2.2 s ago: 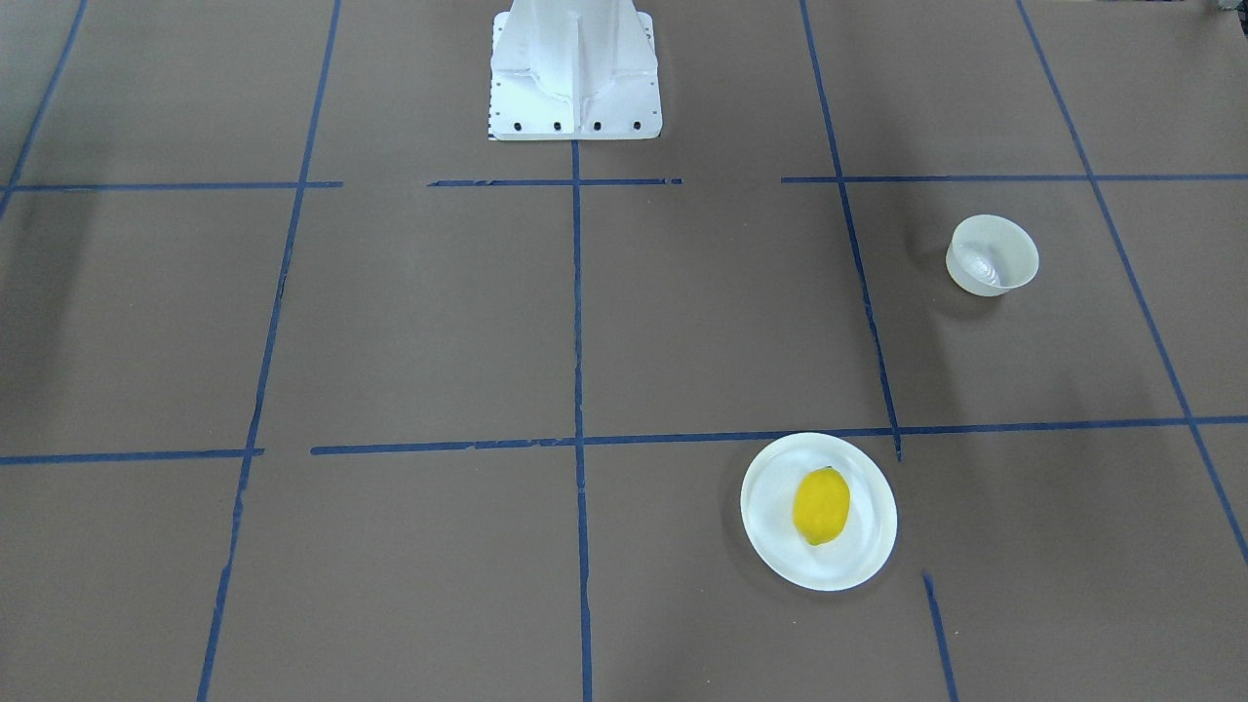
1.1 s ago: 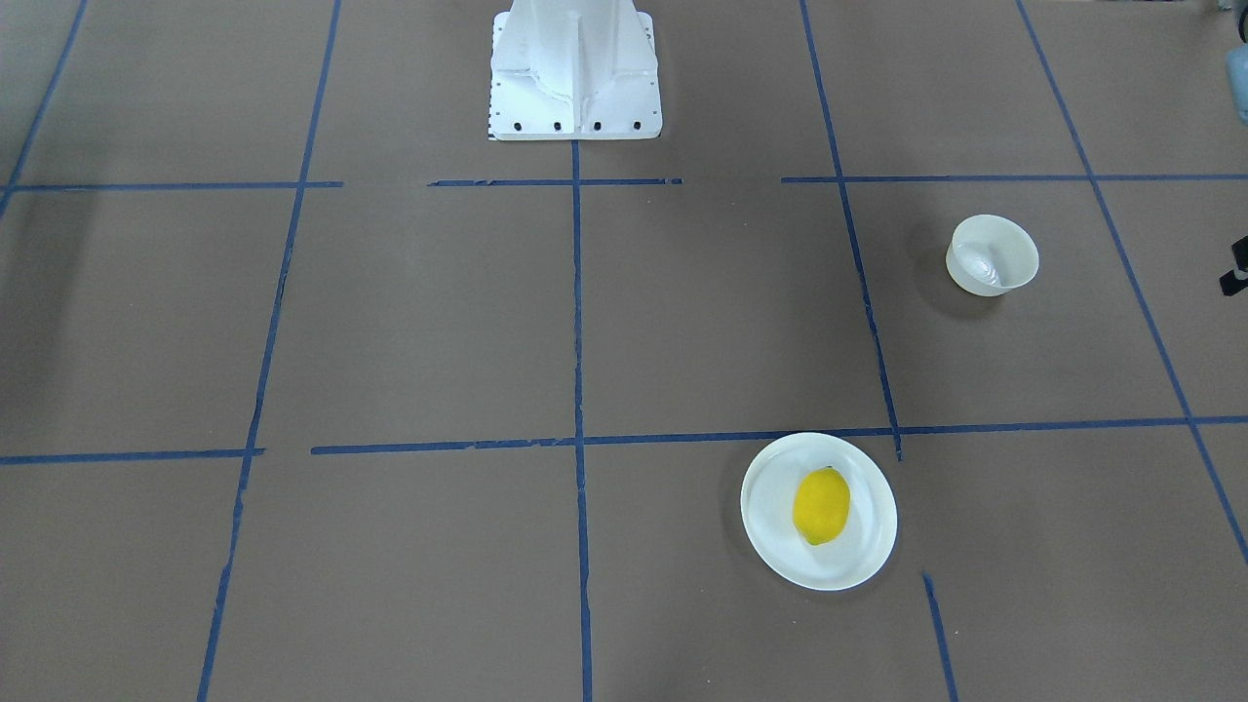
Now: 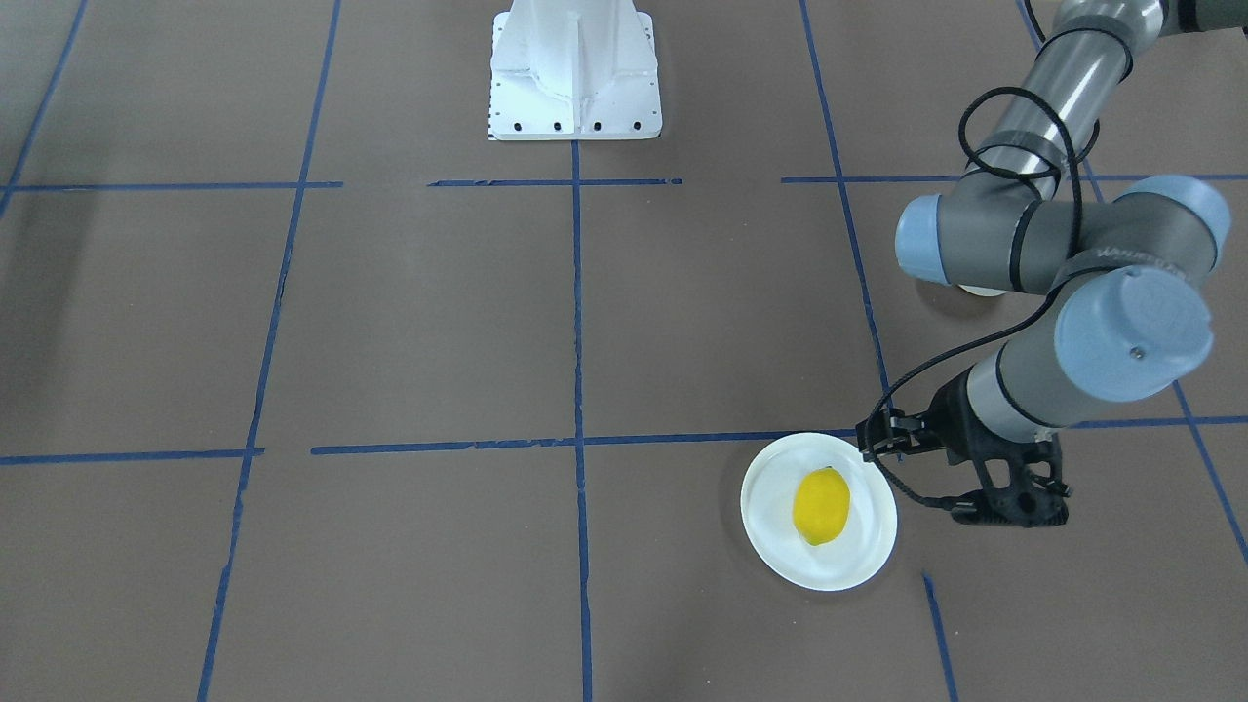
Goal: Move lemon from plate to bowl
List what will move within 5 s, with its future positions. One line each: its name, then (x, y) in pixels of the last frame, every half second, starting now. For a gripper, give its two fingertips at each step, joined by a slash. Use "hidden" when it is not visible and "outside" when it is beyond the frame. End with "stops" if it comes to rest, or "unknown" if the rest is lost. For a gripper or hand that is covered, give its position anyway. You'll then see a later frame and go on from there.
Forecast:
yellow lemon: (821, 505) (821, 505) (821, 505) (821, 505) (821, 505) (821, 505) (821, 507) (821, 510) (877, 450) (954, 367) (1031, 284)
black robot gripper: (870, 454)/(954, 460) (837, 472)/(921, 479) (805, 490)/(888, 497) (785, 500)/(869, 508) (780, 501)/(864, 509) (778, 503)/(861, 510) (781, 504)/(858, 512) (786, 505)/(855, 513) (843, 446)/(910, 450) (918, 365)/(986, 363) (994, 284)/(1062, 277)

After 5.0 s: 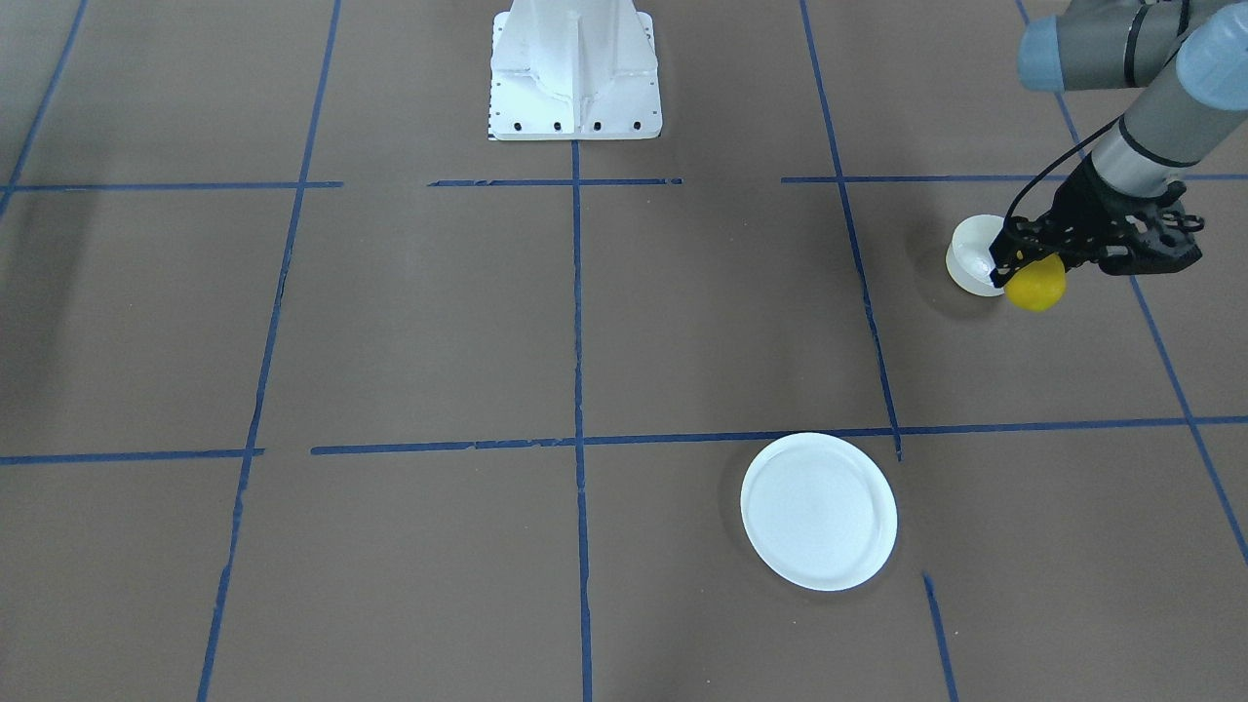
yellow lemon: (1035, 279) (1027, 253) (1017, 238) (1004, 246) (991, 254) stops
black robot gripper: (998, 279)/(1067, 271) (993, 256)/(1059, 248) (986, 239)/(1050, 232) (977, 236)/(1041, 232) (968, 233)/(1032, 232) (1004, 242)/(1073, 244) (1049, 253)/(1123, 257) outside outside outside outside

